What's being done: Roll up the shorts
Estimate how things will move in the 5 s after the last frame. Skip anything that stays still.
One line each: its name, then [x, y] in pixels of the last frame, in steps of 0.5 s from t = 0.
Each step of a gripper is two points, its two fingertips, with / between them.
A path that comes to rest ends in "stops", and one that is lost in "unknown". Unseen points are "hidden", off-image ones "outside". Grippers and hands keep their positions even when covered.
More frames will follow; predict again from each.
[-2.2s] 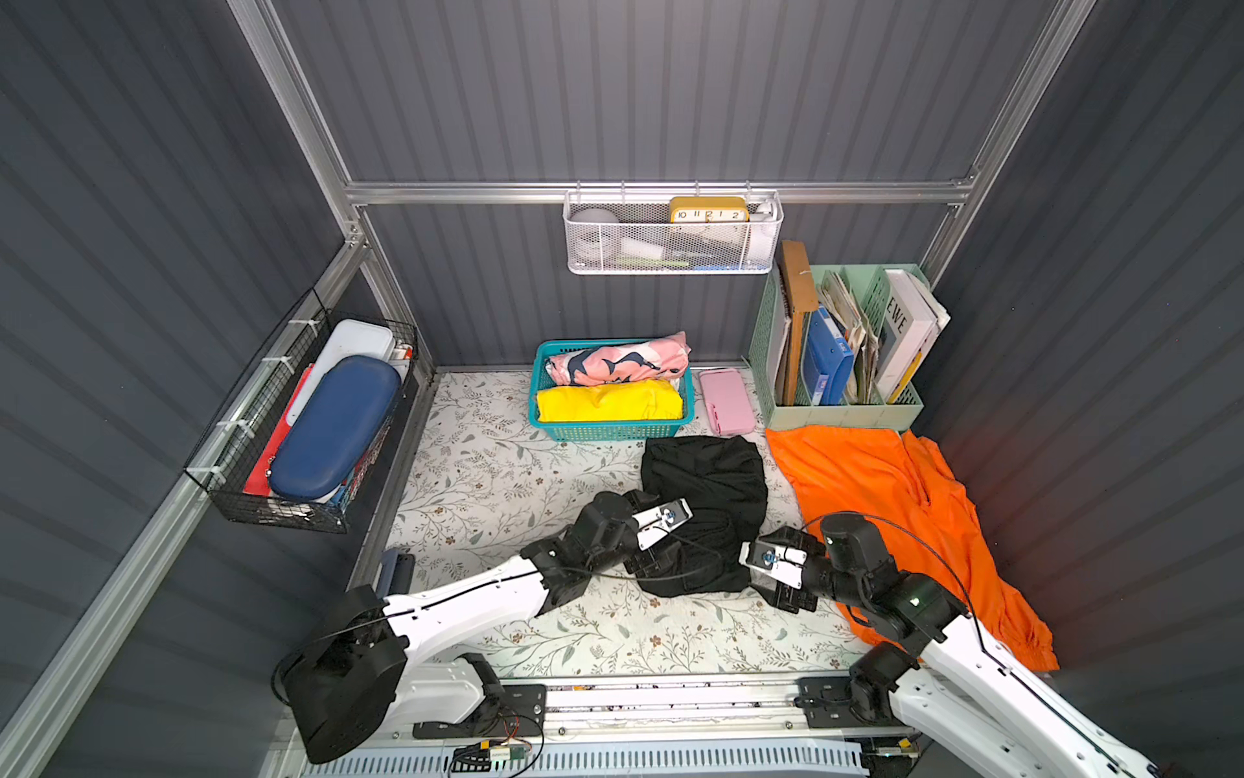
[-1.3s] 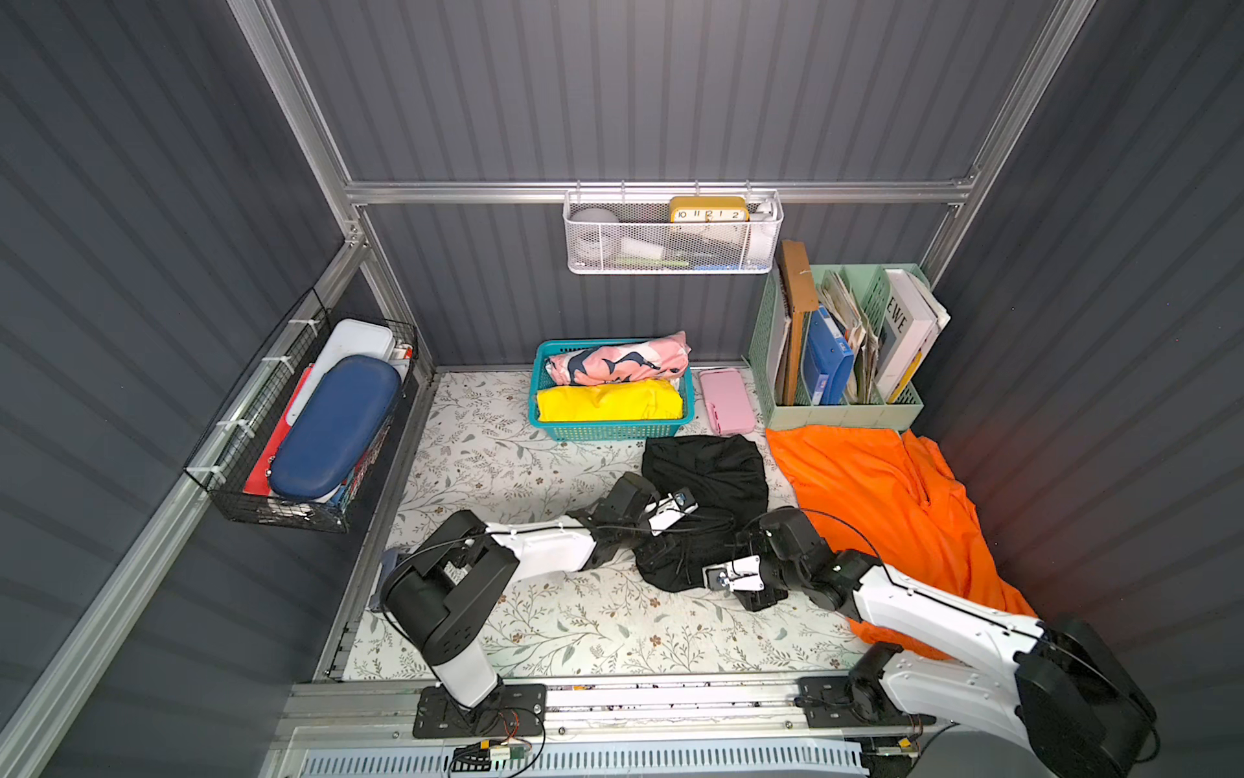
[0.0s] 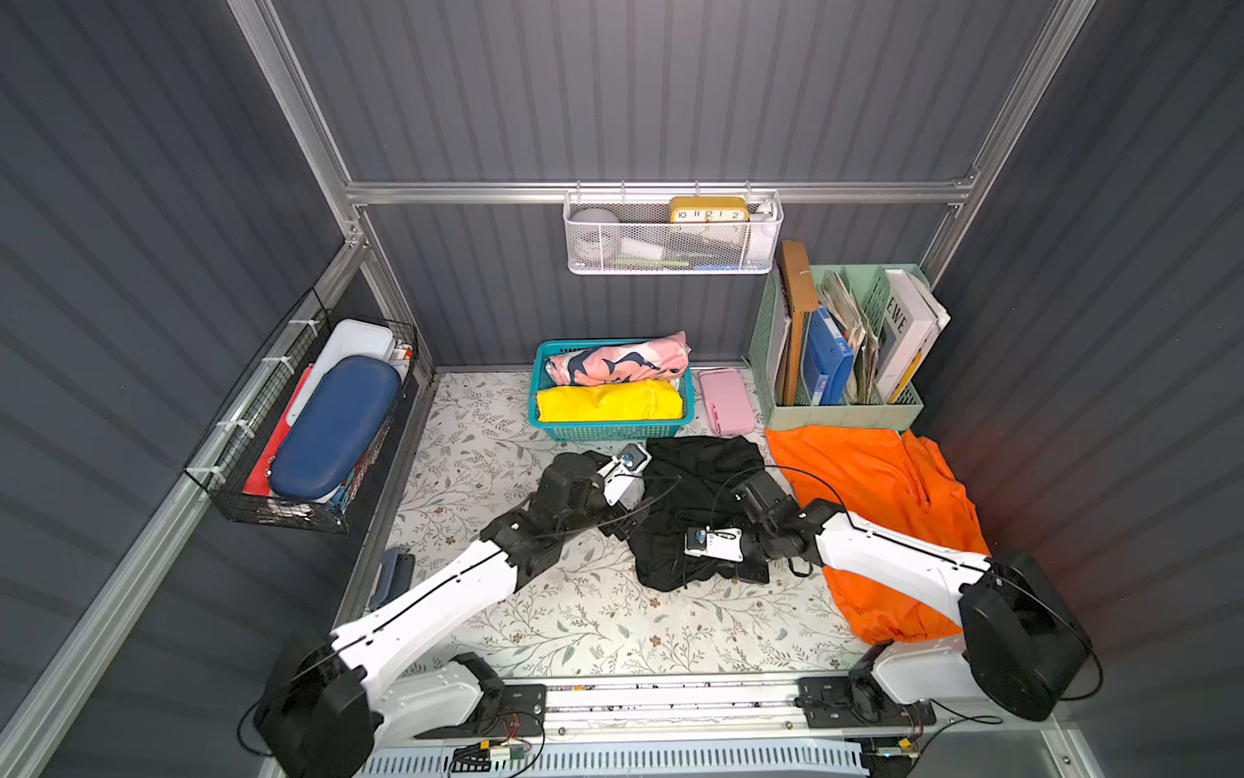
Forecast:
robot's left gripper: [613, 459]/[648, 497] [609, 468]/[638, 512] [637, 483]/[655, 534] [682, 536]/[683, 594] [676, 534]/[678, 585] [672, 540]/[674, 567] [684, 554]/[685, 564] [687, 559]/[688, 568] [688, 550]/[691, 556] stops
robot's right gripper: [717, 563]/[717, 562] [706, 563]/[707, 562] [702, 581]/[703, 581] [703, 559]/[703, 559] [702, 561]/[702, 561] [701, 561]/[702, 561] [711, 547]/[722, 548] [753, 513]/[773, 504] [741, 562]/[753, 532] [716, 605]/[714, 565] [720, 571]/[721, 536]

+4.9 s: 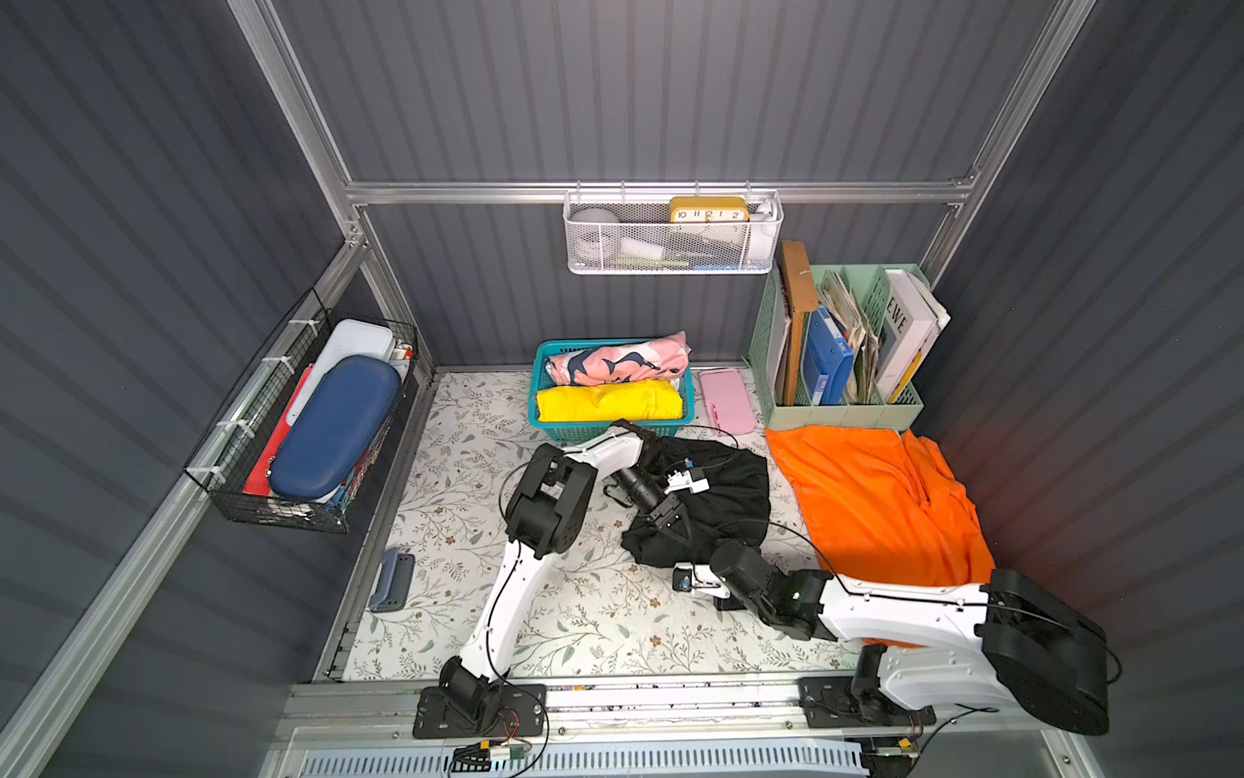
black shorts: [702, 506] [702, 507] [702, 512] [701, 515] [700, 517] [702, 522] [707, 529] [713, 530] [710, 530] [695, 543] [687, 553]
robot's left gripper: [685, 545]/[690, 546] [685, 546]/[691, 547] [681, 544]/[692, 551] [633, 489]/[651, 513] [632, 457]/[651, 497] [654, 469]/[667, 516] [700, 518]/[697, 571] [697, 527]/[691, 576] [693, 539]/[692, 551] [671, 542]/[673, 554] [677, 569]/[681, 578]
robot's right gripper: [717, 575]/[717, 539] [724, 565]/[724, 545] [721, 559]/[721, 555] [724, 561]/[724, 558] [717, 550]/[719, 548] [715, 564]/[717, 564] [720, 564]/[722, 565] [723, 566]/[725, 567] [729, 550]/[740, 553] [756, 518]/[772, 510] [744, 578]/[753, 541]

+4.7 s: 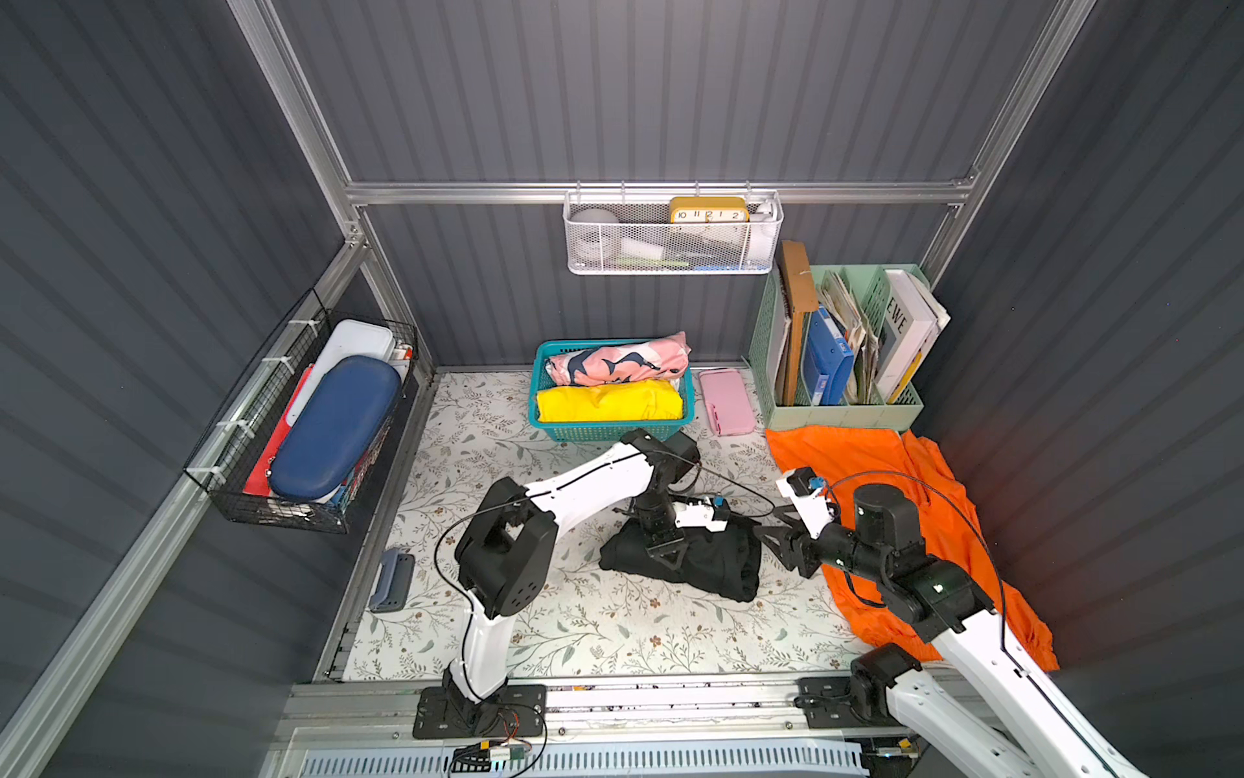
black shorts: [686, 552] [687, 553] [688, 554] [690, 549] [688, 543] [694, 543] [706, 548] [709, 548] [710, 552] [712, 564] [715, 574]
robot's left gripper: [673, 554]/[675, 565] [679, 566]/[683, 573] [681, 568]/[686, 575] [670, 523]/[679, 546] [655, 466]/[667, 505] [677, 490]/[682, 541] [683, 505]/[683, 556] [696, 542]/[695, 559] [689, 556]/[689, 564] [710, 560]/[711, 568] [710, 575]/[714, 581]
robot's right gripper: [754, 530]/[772, 511] [742, 601]/[743, 558] [724, 588]/[719, 550] [723, 560]/[723, 556] [712, 555]/[713, 552] [713, 556]/[714, 555] [716, 557]/[717, 556] [721, 555]/[723, 553] [729, 529]/[738, 522] [758, 534]/[770, 514] [748, 596]/[749, 559]

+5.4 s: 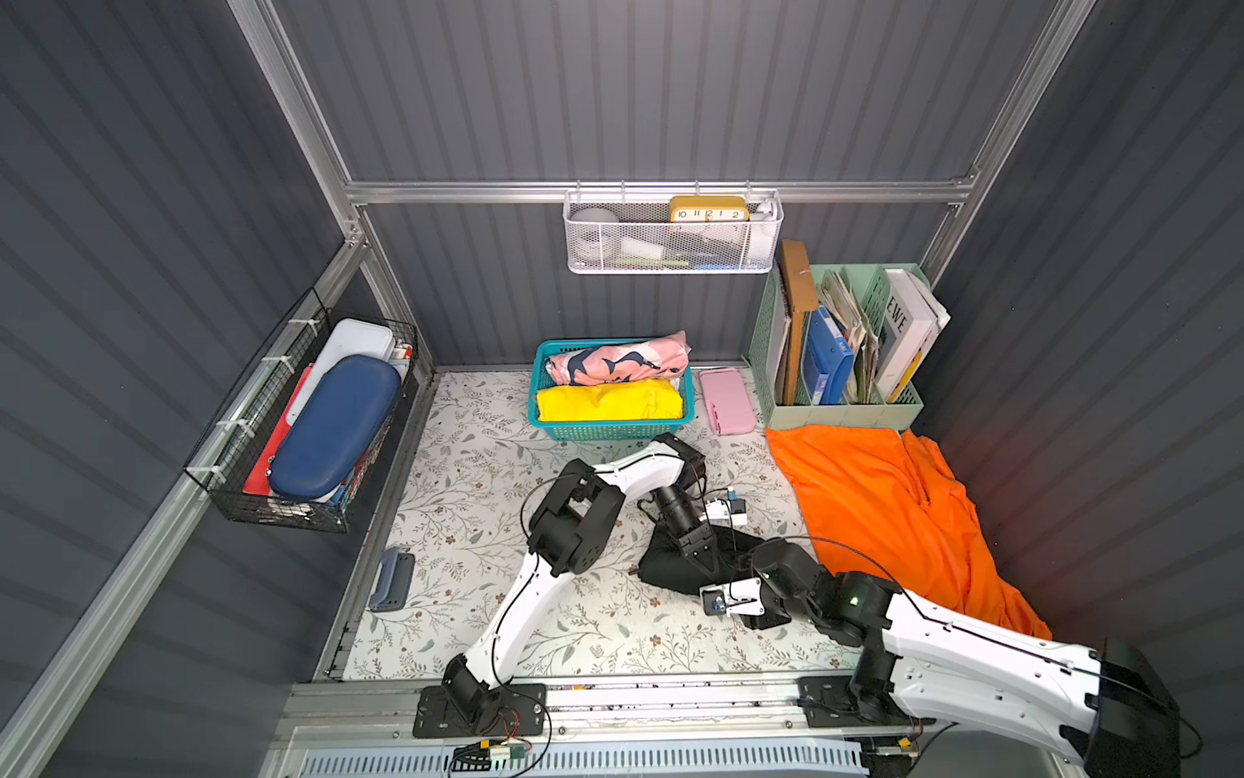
black shorts: [715, 574] [706, 564] [696, 554] [686, 546] [674, 543] [673, 543] [678, 559] [707, 581] stops
robot's left gripper: [709, 574]/[713, 578] [708, 574]/[715, 579] [702, 570]/[713, 580] [674, 538]/[686, 562] [657, 516]/[669, 547] [651, 519]/[663, 548] [627, 497]/[638, 530] [610, 450]/[622, 489] [622, 450]/[635, 498] [672, 496]/[676, 548] [698, 532]/[694, 583]
robot's right gripper: [735, 599]/[730, 564] [732, 594]/[728, 564] [723, 564]/[723, 563] [709, 547]/[709, 545] [688, 536]/[688, 534] [686, 539]/[686, 536] [686, 544]/[686, 542] [742, 598]/[742, 596] [732, 587]/[732, 584] [724, 582]/[724, 581] [723, 576]/[723, 575]

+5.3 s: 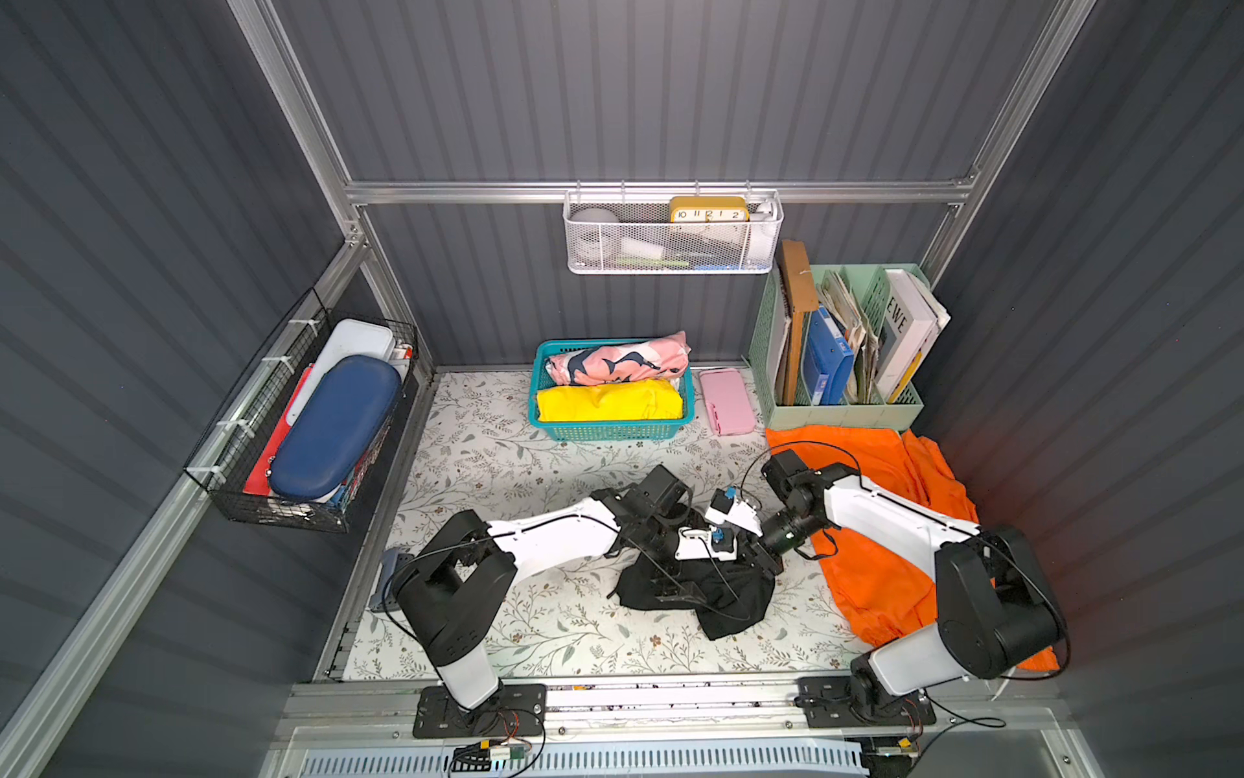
black shorts: [698, 582] [700, 585] [686, 574] [667, 414] [623, 392] [614, 387] stops
robot's left gripper: [708, 547]/[702, 598] [706, 574]/[702, 598] [686, 556]/[686, 563] [661, 391]/[664, 399] [609, 364]/[611, 370] [613, 378]/[616, 388] [614, 369]/[624, 403] [603, 343]/[619, 381] [584, 291]/[606, 337] [607, 336]/[628, 380] [640, 412]/[658, 451]
robot's right gripper: [721, 573]/[721, 572] [722, 567]/[722, 565] [738, 532]/[746, 517] [765, 489]/[773, 481] [728, 421]/[728, 421] [649, 368]/[649, 368] [628, 372]/[628, 372] [629, 380]/[629, 380] [629, 381]/[636, 382] [650, 356]/[670, 352] [779, 467]/[814, 467]

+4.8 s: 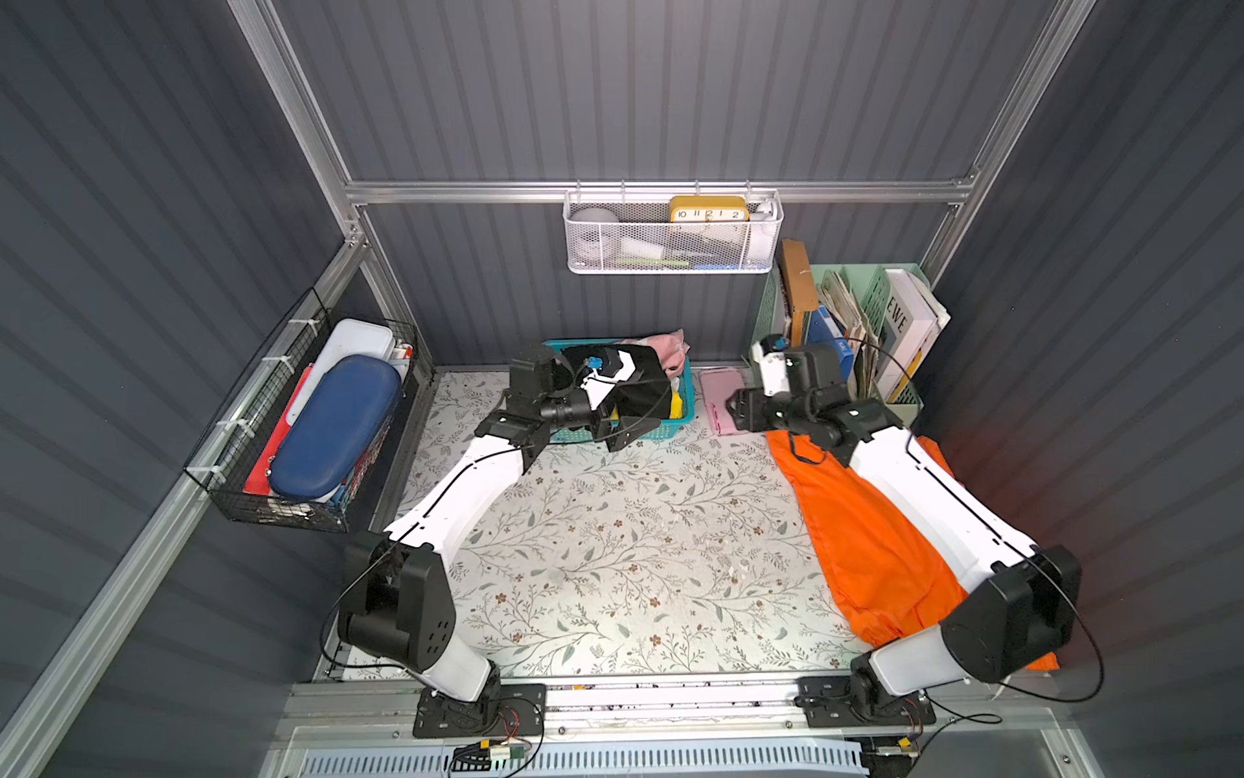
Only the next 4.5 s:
orange shorts: [902, 547] [902, 547] [902, 547] [885, 545] [823, 543] [792, 543] [791, 543] [784, 543] [749, 544] [714, 546]
robot's left gripper: [639, 379]/[657, 423] [648, 434]/[670, 467] [636, 452]/[662, 481] [626, 454]/[655, 482] [599, 437]/[634, 465] [594, 443]/[627, 469] [635, 489]/[663, 512] [640, 515]/[670, 530] [578, 510]/[614, 511] [549, 483]/[588, 484]
robot's right gripper: [728, 406]/[759, 401] [789, 505]/[823, 509] [805, 520]/[812, 520] [757, 513]/[757, 513] [655, 518]/[655, 518] [655, 511]/[680, 502] [717, 608]/[746, 591] [726, 645]/[745, 634] [670, 627]/[671, 627] [614, 605]/[633, 590]

